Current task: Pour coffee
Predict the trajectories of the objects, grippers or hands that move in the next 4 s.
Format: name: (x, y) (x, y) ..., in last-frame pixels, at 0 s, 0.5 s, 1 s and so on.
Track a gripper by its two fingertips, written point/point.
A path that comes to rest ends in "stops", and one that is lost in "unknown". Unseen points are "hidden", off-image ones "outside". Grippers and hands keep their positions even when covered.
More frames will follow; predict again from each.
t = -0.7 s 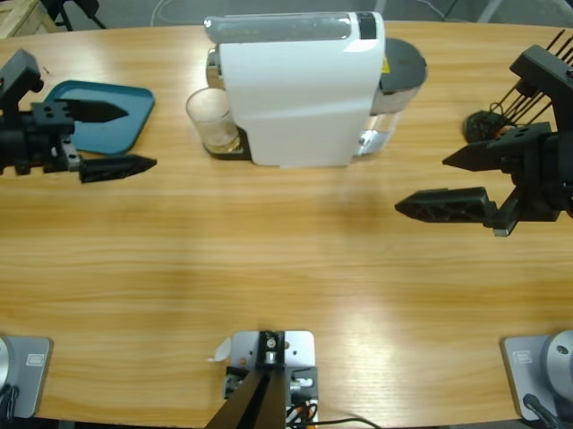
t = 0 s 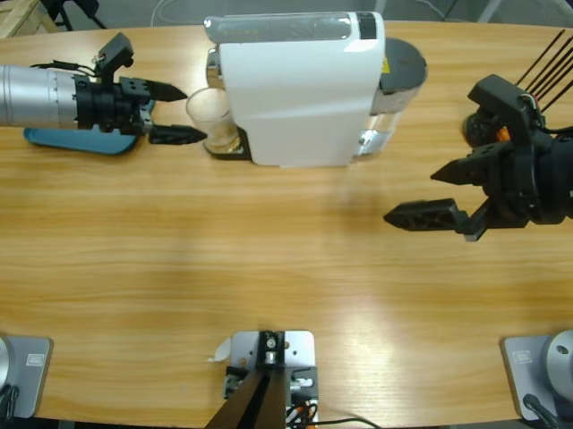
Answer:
clear glass cup: (213, 120) (213, 120) (198, 116) (172, 109) (147, 101) (122, 100) (97, 99) (78, 98) (78, 98)
left gripper: (188, 97)/(208, 136) (202, 92)/(221, 132) (191, 85)/(212, 123) (162, 76)/(187, 111) (134, 68)/(162, 99) (111, 69)/(137, 93) (90, 74)/(113, 89) (70, 81)/(90, 90) (55, 100)/(74, 109)
right gripper: (430, 177)/(383, 217) (427, 177)/(381, 217) (426, 174)/(379, 214) (426, 169)/(378, 207) (425, 164)/(376, 201) (427, 162)/(378, 200) (430, 162)/(380, 200) (434, 162)/(384, 201) (444, 162)/(395, 203)

